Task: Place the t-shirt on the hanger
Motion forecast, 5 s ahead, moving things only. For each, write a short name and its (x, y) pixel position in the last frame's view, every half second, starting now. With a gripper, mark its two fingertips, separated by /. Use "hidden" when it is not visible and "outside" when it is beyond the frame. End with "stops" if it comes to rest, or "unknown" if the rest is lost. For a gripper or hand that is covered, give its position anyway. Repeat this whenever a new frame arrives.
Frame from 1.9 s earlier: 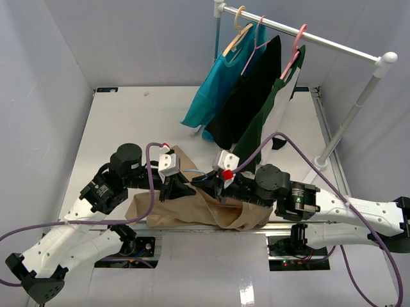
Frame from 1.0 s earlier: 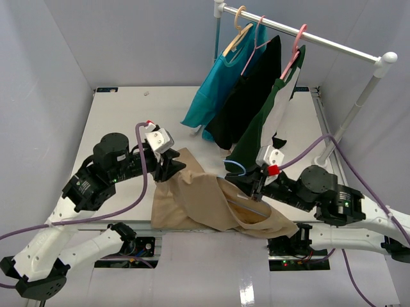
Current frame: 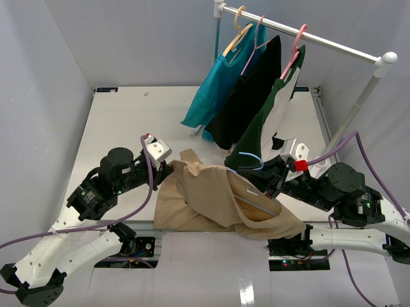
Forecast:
tan t-shirt: (219, 201) (220, 199) (218, 196) (216, 195) (217, 196) (217, 201) (217, 205) (215, 205) (210, 205) stops
blue wire hanger: (247, 187) (248, 184) (242, 179) (233, 173) (229, 171) (220, 178) (213, 185) (205, 184) (199, 185) (204, 187) (205, 186)
robot's left gripper: (172, 168)/(173, 169) (162, 160)/(162, 160) (148, 154)/(148, 154) (135, 152)/(135, 152) (127, 151)/(148, 153) (151, 133)/(169, 150) (181, 153)/(188, 175) (186, 155)/(191, 179) (196, 167)/(196, 177) (197, 181)/(197, 181) (198, 180)/(198, 180)
robot's right gripper: (237, 169)/(237, 168) (245, 165)/(245, 164) (237, 160)/(237, 159) (228, 153)/(229, 153) (231, 151)/(231, 151) (214, 163)/(214, 163) (210, 173)/(210, 173) (203, 173)/(203, 172) (194, 175)/(195, 174) (195, 176)/(196, 174) (201, 185)/(205, 171)

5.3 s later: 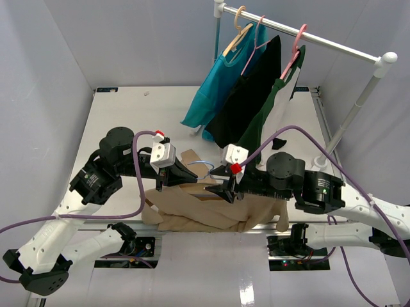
tan t-shirt: (211, 203) (212, 205) (215, 205) (221, 204) (232, 204) (238, 205) (238, 205) (237, 205) (238, 205) (238, 205) (238, 201)
blue wire hanger: (206, 186) (207, 188) (216, 193) (239, 194) (265, 194) (275, 195) (275, 196) (274, 196) (275, 196) (276, 196) (279, 187)
green and white shirt on pink hanger: (269, 114) (269, 114) (269, 114) (269, 114) (270, 113) (270, 112) (271, 111) (271, 111) (272, 111) (272, 109) (270, 106)
robot's left gripper: (198, 180)/(198, 180) (197, 182)/(197, 182) (201, 168)/(200, 189) (192, 152)/(199, 178) (185, 142)/(197, 165) (184, 140)/(198, 160) (213, 144)/(224, 159) (245, 133)/(256, 153) (265, 132)/(277, 152) (256, 119)/(262, 124) (231, 102)/(238, 107)
robot's right gripper: (205, 187)/(209, 173) (207, 183)/(207, 183) (221, 189)/(221, 189) (247, 199)/(247, 199) (272, 193)/(272, 193) (284, 198)/(285, 198) (281, 202)/(281, 202) (277, 202)/(277, 202) (280, 202)/(280, 202) (281, 200)/(281, 200) (282, 198)/(282, 198)

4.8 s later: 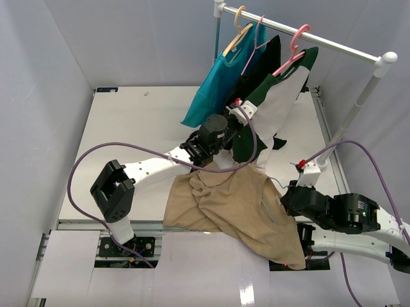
tan t-shirt: (237, 205) (239, 195) (246, 192) (250, 184) (256, 170) (263, 166) (269, 161) (271, 157) (274, 156) (278, 155) (279, 157)
blue wire hanger: (276, 194) (284, 176) (297, 160) (304, 147) (307, 117) (321, 98) (323, 89) (319, 84) (322, 85) (327, 82) (329, 83)
green and white shirt on pink hanger: (270, 107) (270, 104) (268, 104) (269, 104) (270, 103) (273, 102) (275, 102) stops
robot's left gripper: (240, 110)/(246, 115) (228, 100)/(236, 105) (227, 101)/(236, 107) (227, 103)/(237, 110) (218, 108)/(230, 117) (197, 118)/(212, 130) (194, 123)/(210, 136) (195, 124)/(210, 137) (196, 124)/(211, 138) (201, 126)/(215, 141) (201, 125)/(215, 141)
robot's right gripper: (281, 199)/(282, 199) (288, 177)/(288, 177) (304, 162)/(304, 162) (308, 147)/(309, 147) (314, 119)/(314, 119) (335, 98)/(335, 98) (333, 85)/(334, 85) (326, 82)/(326, 82) (334, 80)/(334, 80) (339, 80)/(339, 80) (342, 81)/(342, 81)

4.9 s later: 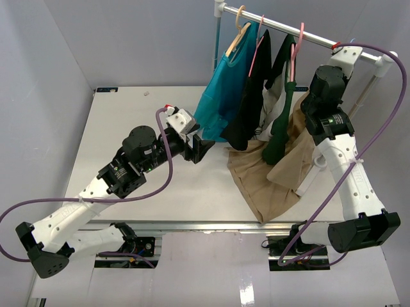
tan t-shirt: (279, 157) (279, 157) (279, 157) (280, 158) (280, 159) (282, 156) (287, 152) (289, 149) stops
robot's left gripper: (201, 126)/(215, 141) (202, 126)/(216, 142) (203, 127)/(216, 143) (203, 127)/(216, 144) (202, 130)/(214, 147) (198, 130)/(211, 148) (200, 129)/(214, 146) (210, 145)/(223, 159) (205, 162)/(217, 175) (200, 166)/(213, 179) (187, 157)/(205, 171)
robot's right gripper: (342, 81)/(342, 81) (341, 80)/(341, 80) (339, 82)/(339, 82) (339, 83)/(340, 83) (338, 86)/(339, 86) (330, 78)/(345, 85) (323, 89)/(352, 98) (325, 118)/(349, 126) (319, 110)/(335, 114) (291, 124)/(311, 125) (229, 135)/(253, 127)

